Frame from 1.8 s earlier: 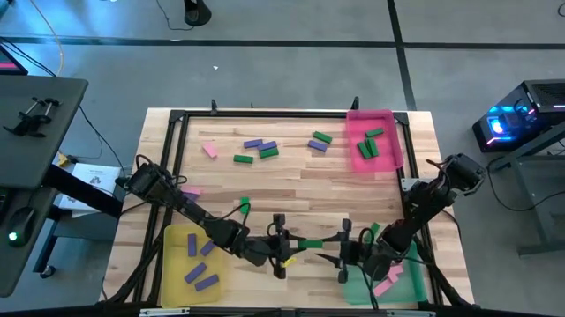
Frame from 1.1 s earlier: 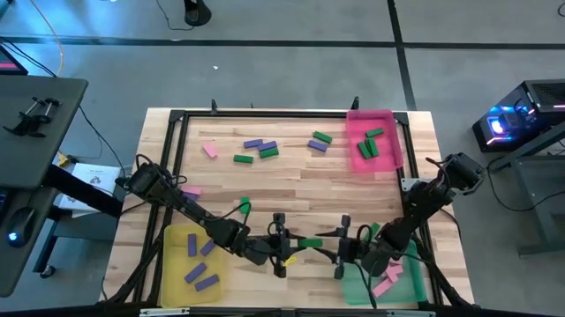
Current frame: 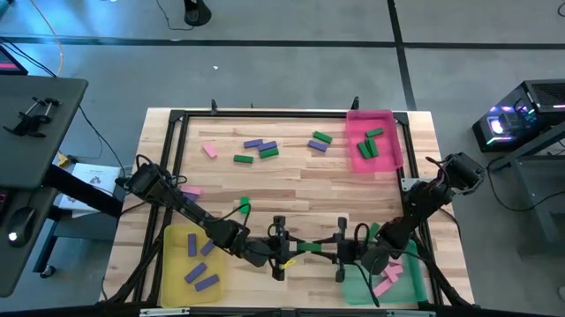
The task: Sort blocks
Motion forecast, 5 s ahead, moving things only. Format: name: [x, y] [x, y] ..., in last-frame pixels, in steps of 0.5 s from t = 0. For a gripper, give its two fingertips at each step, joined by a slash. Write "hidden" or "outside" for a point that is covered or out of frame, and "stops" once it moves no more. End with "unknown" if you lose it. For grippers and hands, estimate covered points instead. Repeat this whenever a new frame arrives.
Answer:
green block: [309, 247] [339, 209] hidden hidden hidden hidden [378, 151] stops
robot's left gripper: [306, 241]/[306, 249] [304, 232]/[305, 245] [304, 232]/[305, 245] [304, 232]/[305, 246] [303, 232]/[304, 246] [302, 232]/[303, 246] [302, 232]/[303, 245] [303, 232]/[304, 246] [302, 230]/[304, 244] [287, 202]/[294, 214] [286, 209]/[292, 221]
robot's right gripper: [312, 250]/[313, 245] [333, 226]/[334, 222] [372, 164]/[376, 161] [369, 145]/[373, 143] [370, 144]/[375, 142] [367, 143]/[377, 137] [354, 154]/[364, 146] [332, 210]/[337, 197] [319, 243]/[321, 229] [315, 226]/[321, 213] [308, 179]/[314, 169]

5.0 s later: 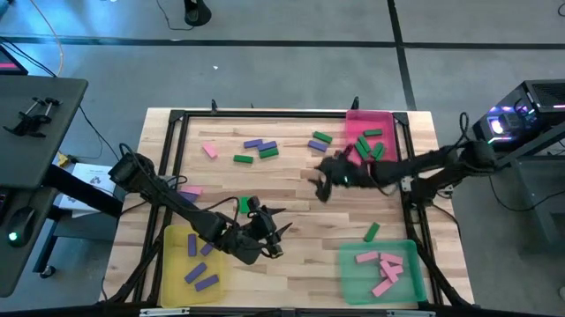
purple block: [317, 145] [317, 145] [313, 151] hidden [309, 181] [306, 202] [312, 228] [310, 258] [309, 258] [308, 256] [305, 255]
robot's left gripper: [286, 209]/[292, 221] [286, 210]/[292, 223] [285, 215]/[290, 227] [285, 215]/[290, 227] [284, 217]/[289, 230] [284, 217]/[289, 230] [296, 235]/[298, 249] [313, 250]/[311, 266] [311, 251]/[310, 268] [314, 252]/[312, 268] [312, 258]/[312, 264]
robot's right gripper: [308, 179]/[314, 169] [316, 155]/[322, 148] [315, 161]/[321, 154] [310, 186]/[313, 175] [310, 186]/[313, 176] [311, 200]/[312, 196] [311, 232]/[311, 227] [311, 263]/[310, 256] [310, 258]/[310, 252] stops

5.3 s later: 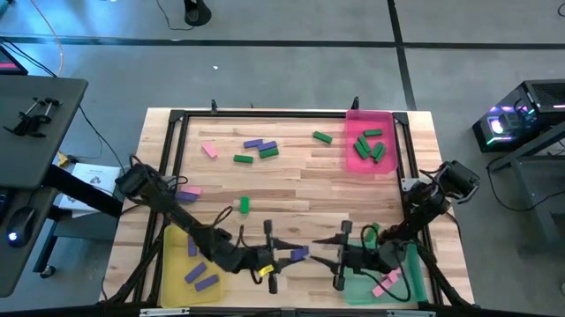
purple block: [299, 254] hidden hidden hidden hidden hidden hidden [180, 257] stops
robot's left gripper: [304, 250]/[305, 256] [250, 245]/[251, 250] [185, 258]/[189, 262] [183, 261]/[188, 265] [174, 255]/[184, 264] [202, 244]/[209, 255] [239, 218]/[246, 232] [269, 214]/[276, 227] [278, 214]/[283, 228] stops
robot's right gripper: [310, 255]/[312, 242] [315, 253]/[318, 239] [314, 253]/[318, 239] [314, 253]/[317, 239] [314, 252]/[317, 239] [314, 252]/[317, 238] [344, 233]/[350, 220] [347, 250]/[349, 238] [340, 221]/[340, 211] [377, 222]/[373, 210] [380, 231]/[371, 218]

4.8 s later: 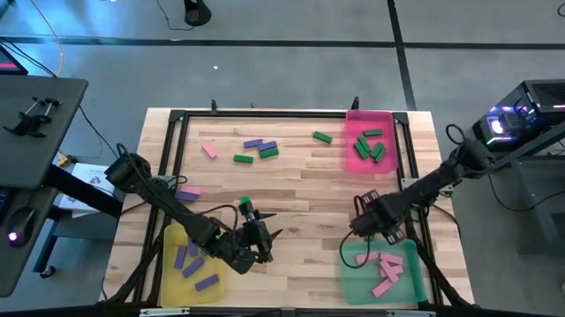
robot's right gripper: [384, 227]/[377, 214] [378, 229]/[371, 217] [378, 227]/[372, 217] [368, 221]/[368, 220] [352, 220]/[352, 220] [363, 235]/[358, 223] [363, 231]/[360, 224] [354, 224]/[353, 220] [353, 193]/[353, 189] [357, 145]/[359, 142] [360, 147]/[366, 144]

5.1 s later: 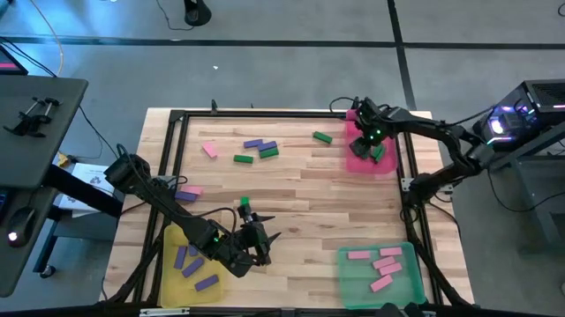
green block: [245, 204] [245, 204] [245, 204] [245, 204] [245, 204] [245, 204] [245, 204] hidden hidden [276, 216] [288, 224]
robot's left gripper: [276, 217]/[281, 231] [274, 193]/[281, 205] [273, 170]/[280, 181] [260, 150]/[267, 161] [251, 137]/[259, 147] [249, 167]/[258, 175] [240, 194]/[249, 200] [238, 200]/[249, 207] [242, 204]/[250, 210] [272, 214]/[275, 219] [286, 223]/[287, 229]
robot's right gripper: [362, 147]/[367, 144] [357, 132]/[362, 127] [326, 171]/[328, 163] [315, 162]/[319, 154] [305, 166]/[308, 158] [302, 197]/[304, 188] [305, 210]/[306, 200] [305, 205]/[306, 195] [305, 206]/[307, 197] [297, 222]/[297, 213] [293, 229]/[293, 217]

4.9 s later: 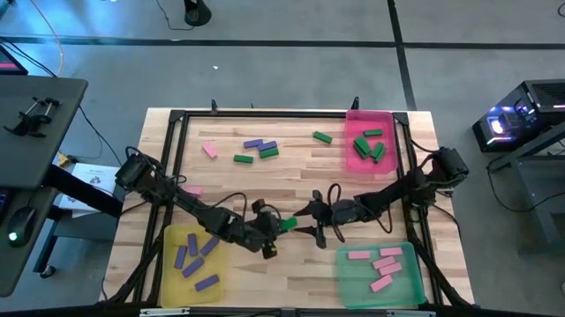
green block: [288, 224] [290, 227] [294, 224] hidden hidden hidden [373, 127] stops
robot's left gripper: [285, 223]/[287, 229] [287, 226]/[288, 232] [286, 223]/[288, 232] [285, 220]/[288, 232] [287, 213]/[290, 224] [285, 219]/[289, 230] [280, 218]/[284, 228] [226, 186]/[233, 193] [196, 183]/[203, 189] [192, 194]/[202, 200] [192, 200]/[201, 206]
robot's right gripper: [293, 228]/[293, 216] [294, 232]/[292, 222] [297, 223]/[297, 218] [352, 155]/[355, 152] [364, 150]/[368, 148] [360, 154]/[368, 149] [357, 148]/[365, 142] [329, 176]/[335, 166] [304, 208]/[308, 197] [301, 213]/[304, 202] [301, 214]/[304, 203]

